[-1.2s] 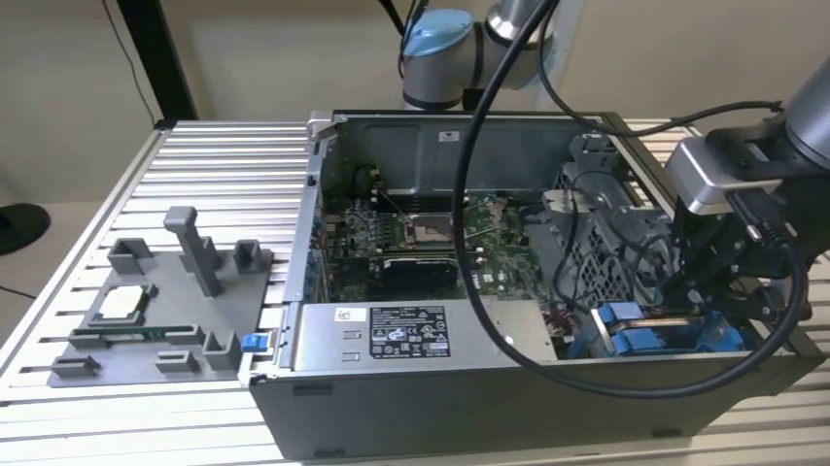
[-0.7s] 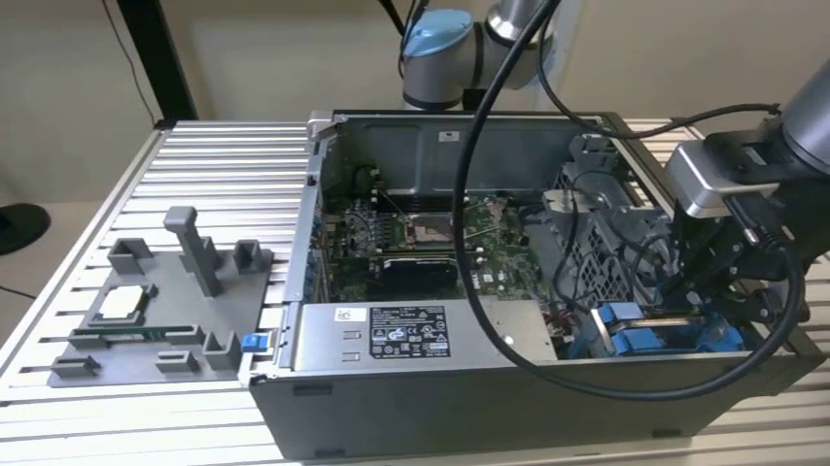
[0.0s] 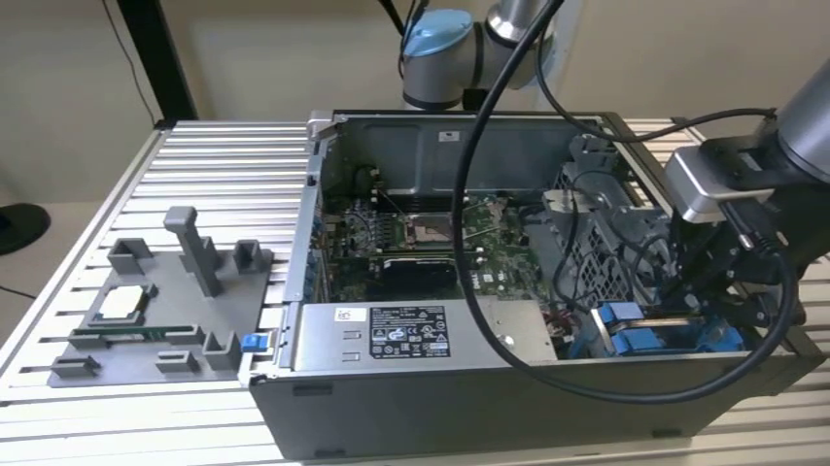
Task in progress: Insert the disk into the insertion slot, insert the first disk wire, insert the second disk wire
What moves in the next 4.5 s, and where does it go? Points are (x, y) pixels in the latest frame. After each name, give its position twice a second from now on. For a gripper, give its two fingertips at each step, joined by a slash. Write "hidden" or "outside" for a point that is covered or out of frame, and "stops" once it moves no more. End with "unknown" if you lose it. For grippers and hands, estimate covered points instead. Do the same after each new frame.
gripper: (674, 299)/(674, 299) (673, 298)/(673, 298) (673, 298)/(673, 298) (671, 299)/(671, 299) (669, 301)/(669, 301) (667, 303)/(667, 303) (654, 258)/(697, 341) (657, 253)/(702, 336) (665, 240)/(712, 324) (672, 230)/(721, 315)

